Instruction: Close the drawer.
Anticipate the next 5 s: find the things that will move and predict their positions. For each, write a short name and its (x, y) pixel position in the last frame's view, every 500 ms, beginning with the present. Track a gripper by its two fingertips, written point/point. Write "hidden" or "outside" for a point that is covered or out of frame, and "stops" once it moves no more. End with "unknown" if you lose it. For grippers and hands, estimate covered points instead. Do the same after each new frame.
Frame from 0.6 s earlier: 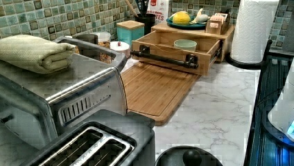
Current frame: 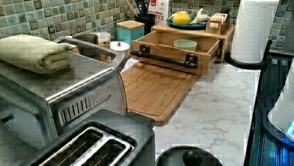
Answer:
wooden drawer with black handle: (177, 52) (177, 52) (177, 52) (177, 52) (177, 52) (177, 52) (177, 52) (178, 51) (180, 49) (184, 46) (188, 43)
small pale green bowl: (185, 46) (185, 46) (185, 46) (185, 46) (185, 46) (185, 46) (185, 46) (186, 46) (188, 44) (191, 41) (194, 39)
black robot gripper: outside outside (135, 36)/(138, 35) (138, 45)/(141, 44) (143, 59)/(146, 59) (148, 71)/(151, 71) (150, 72)/(153, 71) (153, 68)/(156, 67) (157, 62)/(160, 62) (162, 59)/(165, 59) (167, 55)/(170, 54)

